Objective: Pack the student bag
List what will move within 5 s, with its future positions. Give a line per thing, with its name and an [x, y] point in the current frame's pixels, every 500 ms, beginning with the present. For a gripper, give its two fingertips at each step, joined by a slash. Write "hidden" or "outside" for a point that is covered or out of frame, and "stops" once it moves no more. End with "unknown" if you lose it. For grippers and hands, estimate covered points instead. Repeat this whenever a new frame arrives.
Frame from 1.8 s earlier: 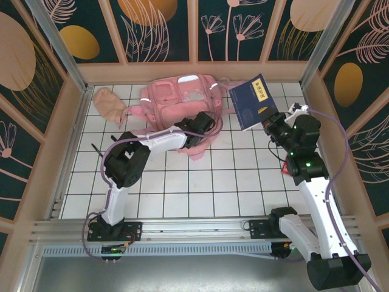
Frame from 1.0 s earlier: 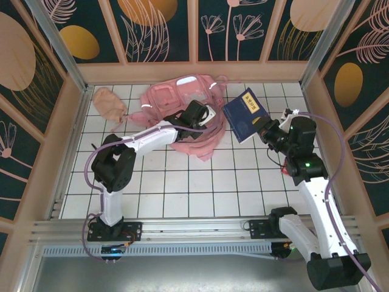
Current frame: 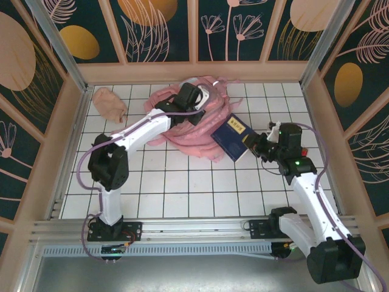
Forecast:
pink backpack: [191, 117] [200, 126] [208, 131] [209, 134] [207, 135] [207, 135] [206, 135] [205, 134] [202, 125] [204, 122] [205, 125]
dark blue book with yellow label: [234, 137] [218, 131] hidden hidden hidden hidden hidden hidden hidden hidden hidden
robot's left gripper: [197, 110]/[197, 110] [202, 105]/[202, 105] [208, 103]/[208, 103] [206, 108]/[206, 108] [204, 111]/[204, 111] [206, 120]/[213, 124] [158, 111]/[174, 110] [163, 139]/[170, 138] [179, 144]/[179, 144] stops
robot's right gripper: [243, 140]/[244, 141] [226, 136]/[226, 137] [207, 118]/[208, 119] [211, 120]/[214, 129] [227, 133]/[232, 143] [261, 120]/[271, 129] [213, 138]/[224, 139] [210, 158]/[222, 158] [223, 129]/[234, 131] [209, 155]/[218, 146] [191, 169]/[197, 160]

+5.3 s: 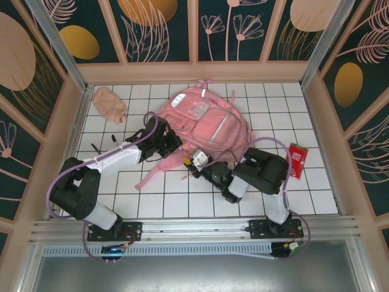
pink backpack: [204, 125] [204, 124] [207, 125] [217, 128] [216, 132] [212, 136] [208, 140] [210, 134] [205, 132] [199, 134] [200, 134]
robot's left gripper: [181, 144]/[181, 144] [181, 142]/[181, 142] [182, 143]/[182, 142] [178, 134]/[178, 134] [162, 143]/[170, 139] [168, 154]/[176, 149] [170, 153]/[170, 153] [163, 138]/[163, 138] [156, 139]/[165, 136] [157, 155]/[162, 153] [157, 148]/[157, 148]
robot's right gripper: [185, 156]/[190, 151] [185, 149]/[186, 149] [198, 154]/[198, 154] [216, 165]/[216, 165] [191, 167]/[191, 167] [176, 168]/[176, 168] [179, 168]/[179, 168] [206, 174]/[207, 174] [186, 167]/[186, 167] [169, 169]/[169, 169] [197, 173]/[197, 173]

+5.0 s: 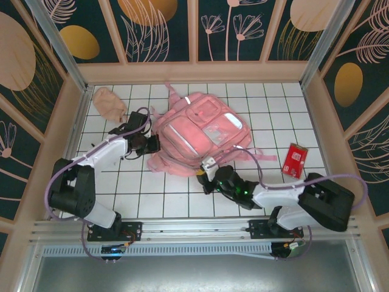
pink backpack: [200, 134] [208, 134] [201, 136] [197, 137] [199, 133] [203, 131] [201, 130] [200, 129] stops
robot's left gripper: [157, 148]/[157, 148] [158, 130]/[166, 129] [148, 153]/[157, 150] [148, 152]/[148, 152] [155, 147]/[155, 147] [167, 135]/[174, 138] [185, 142]/[193, 151] [183, 147]/[189, 158] [189, 141]/[189, 142] [193, 136]/[194, 139] [185, 142]/[188, 154]
robot's right gripper: [198, 173]/[198, 173] [204, 176]/[204, 176] [171, 171]/[171, 171] [184, 175]/[184, 175] [217, 167]/[217, 167] [225, 152]/[237, 151] [229, 140]/[246, 141] [225, 147]/[242, 147] [221, 151]/[232, 146] [220, 150]/[226, 147] [220, 151]/[226, 147]

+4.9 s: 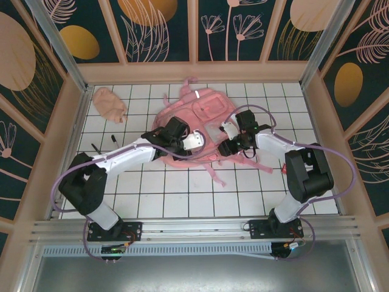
pink backpack: [198, 128] [201, 126] [204, 125] [213, 129] [215, 130] [216, 131] [216, 131] [217, 131] stops
robot's left gripper: [186, 140]/[190, 152] [187, 144]/[188, 147] [190, 138]/[190, 138] [198, 137]/[198, 137] [202, 139]/[202, 139] [203, 141]/[203, 141] [203, 142]/[203, 142] [194, 148]/[199, 153] [199, 150]/[204, 152] [194, 145]/[200, 147] [200, 151]/[200, 151]
robot's right gripper: [220, 151]/[226, 148] [218, 153]/[226, 148] [219, 152]/[219, 152] [204, 159]/[204, 159] [197, 164]/[200, 158] [212, 157]/[215, 142] [211, 144]/[211, 144] [209, 145]/[209, 145] [208, 145]/[208, 145] [206, 144]/[206, 144] [210, 146]/[215, 126]

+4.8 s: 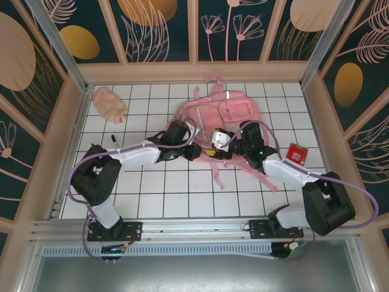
robot's left gripper: [198, 150]/[200, 151] [203, 150]/[203, 150] [200, 150]/[203, 153] [200, 146]/[205, 149] [194, 142]/[200, 145] [190, 145]/[196, 147] [187, 148]/[193, 150] [192, 139]/[198, 143] [197, 142]/[202, 145] [199, 143]/[199, 143] [182, 141]/[182, 141]
robot's right gripper: [207, 150]/[210, 136] [210, 153]/[212, 135] [210, 146]/[210, 143] [207, 141]/[207, 141] [207, 139]/[207, 139] [204, 147]/[206, 133] [205, 147]/[206, 141] [206, 140]/[206, 139] [208, 140]/[208, 139] [208, 140]/[208, 139] [208, 144]/[208, 143]

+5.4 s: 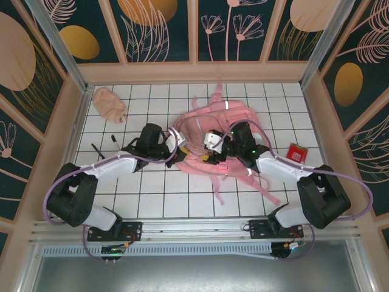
pink backpack: [220, 139] [223, 141] [228, 142] [229, 144] [229, 145] [229, 145] [229, 144] [230, 144] [230, 144] [228, 147] [230, 151]
robot's left gripper: [188, 153]/[188, 153] [185, 150]/[185, 150] [183, 151]/[185, 157] [193, 158]/[193, 162] [195, 154]/[195, 162] [195, 154]/[195, 161] [197, 155]/[197, 161] [194, 161]/[194, 161] [183, 152]/[183, 152] [182, 143]/[182, 144] [185, 150]/[185, 150]
robot's right gripper: [201, 155]/[205, 139] [197, 154]/[198, 152] [206, 160]/[206, 157] [206, 162]/[206, 159] [206, 162]/[206, 159] [206, 162]/[206, 159] [205, 162]/[205, 159] [206, 159]/[206, 156] [205, 160]/[206, 157] [206, 168]/[209, 154] [188, 145]/[207, 138]

